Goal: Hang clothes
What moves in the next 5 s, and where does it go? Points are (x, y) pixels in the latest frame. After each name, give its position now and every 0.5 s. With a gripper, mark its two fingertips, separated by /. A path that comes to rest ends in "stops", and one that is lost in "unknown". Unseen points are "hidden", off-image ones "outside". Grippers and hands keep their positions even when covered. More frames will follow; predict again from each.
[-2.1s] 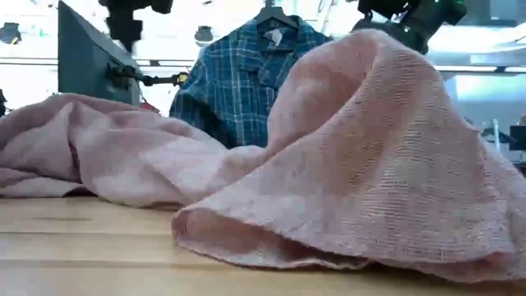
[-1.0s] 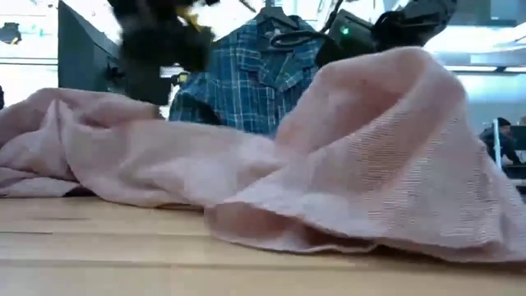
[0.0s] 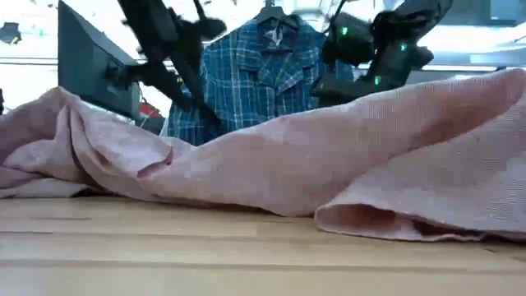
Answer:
pink woven shirt: (296, 160) (296, 162) (296, 170) (296, 171) (296, 172) (298, 175) (298, 177) (296, 179) (276, 185) (258, 194) (250, 205)
robot's left gripper: (190, 110)/(200, 105) (152, 160)/(162, 157) outside (117, 34)/(130, 21) (133, 139)/(144, 131) (28, 199)/(41, 189) (35, 184)/(48, 173) (93, 154)/(103, 143) outside/(11, 212) (113, 65)/(122, 38) (148, 202)/(164, 186)
robot's right gripper: (336, 170)/(345, 179) (340, 194)/(348, 201) (341, 194)/(348, 200) (222, 66)/(233, 96) (206, 176)/(222, 193) (251, 165)/(264, 172) (265, 128)/(275, 139) (248, 180)/(259, 187) (304, 152)/(315, 155) (319, 122)/(325, 131) (396, 203)/(398, 202)

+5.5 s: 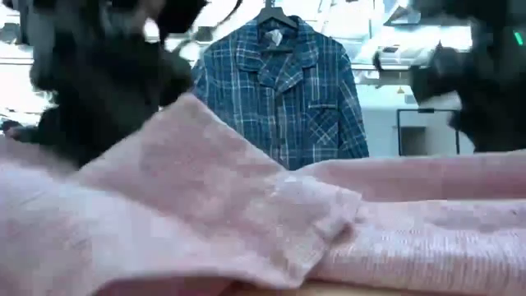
pink woven shirt: (242, 215) (242, 213) (242, 212) (242, 211) (240, 209) (241, 204) (240, 200) (238, 199) (238, 199) (242, 204) (242, 206)
robot's left gripper: (133, 185)/(148, 166) (96, 85)/(107, 78) (61, 169)/(81, 160) (107, 179)/(114, 169) (154, 107)/(154, 107) (245, 190)/(251, 183) (208, 82)/(217, 72) (153, 137)/(163, 124) (153, 159)/(153, 151) (190, 178)/(199, 173) (195, 162)/(195, 162)
robot's right gripper: (514, 183)/(492, 185) (384, 114)/(384, 129) (372, 114)/(376, 129) (366, 113)/(375, 129) (364, 114)/(372, 129) (370, 117)/(374, 131) (373, 119)/(375, 132) (366, 118)/(373, 132) stops

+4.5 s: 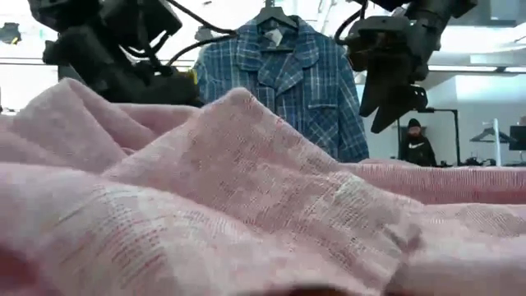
pink woven shirt: (242, 204) (242, 206) (238, 197) (230, 196) (234, 199) (234, 199) (234, 202) (234, 201) (239, 199) (251, 195) (259, 193)
robot's left gripper: (190, 178)/(199, 173) (195, 162)/(195, 162) (150, 68)/(150, 68) (169, 71)/(170, 70) (165, 65)/(173, 56) (144, 99)/(150, 88) (136, 145)/(139, 141) (106, 94)/(106, 94) (83, 113)/(89, 110) (92, 88)/(106, 74) (127, 68)/(138, 53)
robot's right gripper: (362, 116)/(372, 131) (363, 117)/(372, 131) (351, 108)/(358, 124) (347, 105)/(353, 121) (372, 128)/(376, 144) (382, 134)/(385, 152) (381, 135)/(383, 153) (450, 174)/(448, 189) outside outside (475, 112)/(470, 121)

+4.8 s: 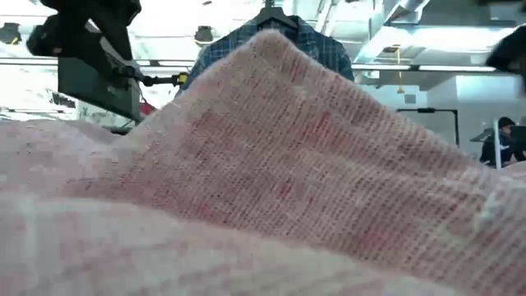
pink woven shirt: (259, 193) (259, 193) (259, 193) (260, 193) (262, 193) (262, 195) (260, 197) (252, 201) (242, 206) stops
black clothes hanger: hidden hidden hidden hidden hidden (422, 133) (419, 136) (420, 119) (413, 105) hidden hidden
robot's left gripper: (115, 73)/(129, 58) (140, 72)/(147, 60) (144, 78)/(146, 67) (145, 79)/(147, 68) (146, 77)/(148, 66) (205, 68)/(207, 56) (203, 198)/(208, 197) (138, 199)/(135, 197) (168, 132)/(170, 123) (213, 63)/(217, 49) (216, 91)/(222, 75)
robot's right gripper: outside (450, 165)/(462, 166) (465, 204)/(478, 201) (469, 203)/(473, 202) (420, 159)/(424, 159) (398, 142)/(401, 142) (408, 148)/(411, 147) (420, 121)/(423, 120) (393, 106)/(393, 106) (375, 106)/(375, 106) (392, 164)/(406, 164)

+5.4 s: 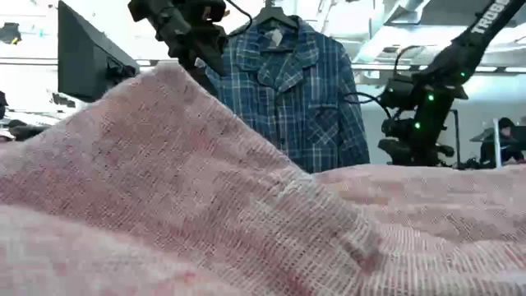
pink woven shirt: (242, 206) (242, 206) (242, 206) (242, 206) (242, 206) (242, 206) (242, 206) (242, 206) (242, 206) (242, 206) (248, 196)
black clothes hanger: hidden hidden hidden (368, 140) (305, 75) (291, 57) (289, 51) (277, 54) (246, 39) (213, 11) (201, 11)
robot's left gripper: (216, 91)/(223, 75) (217, 92)/(225, 76) (217, 92)/(226, 76) (235, 58)/(243, 40) (241, 49)/(248, 32) (258, 49)/(263, 29) (261, 50)/(266, 29) (265, 51)/(266, 49) (228, 36)/(229, 35) outside outside
robot's right gripper: (395, 184)/(409, 183) (392, 193)/(403, 192) (400, 193)/(404, 193) (378, 152)/(380, 153) (338, 97)/(340, 98) (331, 78)/(332, 78) (326, 71)/(328, 72) (325, 70)/(327, 71) (318, 35)/(324, 47) (299, 64)/(300, 84) (232, 123)/(251, 146)

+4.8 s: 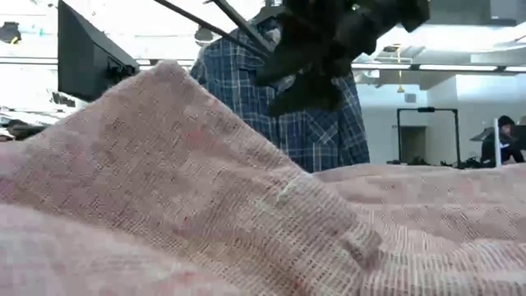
pink woven shirt: (242, 206) (256, 182) (267, 161) (265, 155) (263, 148) (263, 148) (263, 148) (263, 148) (263, 148) (279, 157) (295, 167)
black clothes hanger: (210, 10) (188, 14) (171, 16) hidden hidden hidden hidden hidden hidden hidden hidden
robot's right gripper: (258, 86)/(268, 113) (210, 206)/(239, 213) outside/(496, 228) outside/(384, 22) (292, 24)/(309, 52) (295, 41)/(311, 69) (293, 38)/(310, 68) (260, 32)/(279, 79) (398, 225)/(401, 213) (444, 218)/(445, 204) (447, 209)/(450, 201)

